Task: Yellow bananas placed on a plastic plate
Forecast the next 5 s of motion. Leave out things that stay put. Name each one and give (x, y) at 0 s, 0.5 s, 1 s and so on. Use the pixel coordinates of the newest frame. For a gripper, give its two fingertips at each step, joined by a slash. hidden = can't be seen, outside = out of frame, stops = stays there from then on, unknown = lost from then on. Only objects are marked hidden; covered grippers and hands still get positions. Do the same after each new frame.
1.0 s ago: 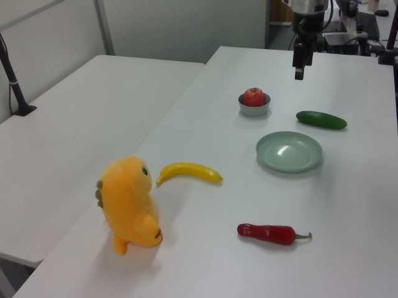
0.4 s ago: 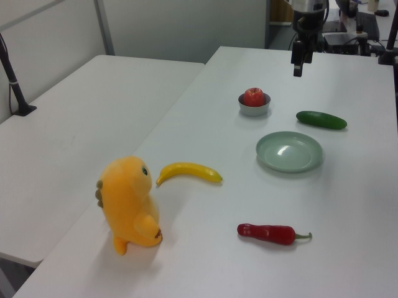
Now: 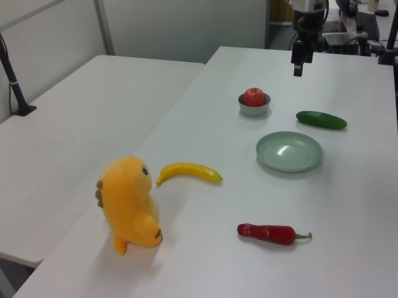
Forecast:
yellow banana: (189, 171) (189, 171) (189, 171) (189, 171) (189, 171) (189, 171) (189, 171) (190, 169) (189, 151) (215, 127) (265, 123)
gripper: (308, 64)/(298, 77) (309, 66)/(299, 79) (300, 73)/(289, 85) (255, 100)/(240, 111) (233, 122)/(215, 132) (219, 143)/(199, 155) (214, 161)/(195, 174) (208, 170)/(199, 176) (203, 156)/(197, 160) (232, 129)/(227, 134) (281, 121)/(277, 127)

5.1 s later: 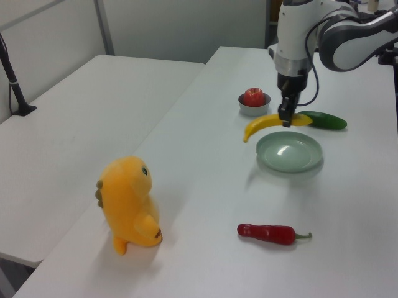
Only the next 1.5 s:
yellow banana: (276, 122) (289, 135) (290, 147) (290, 147)
gripper: (290, 121)/(287, 127) (302, 130)/(299, 138) (300, 120)/(291, 139) (298, 96)/(287, 113)

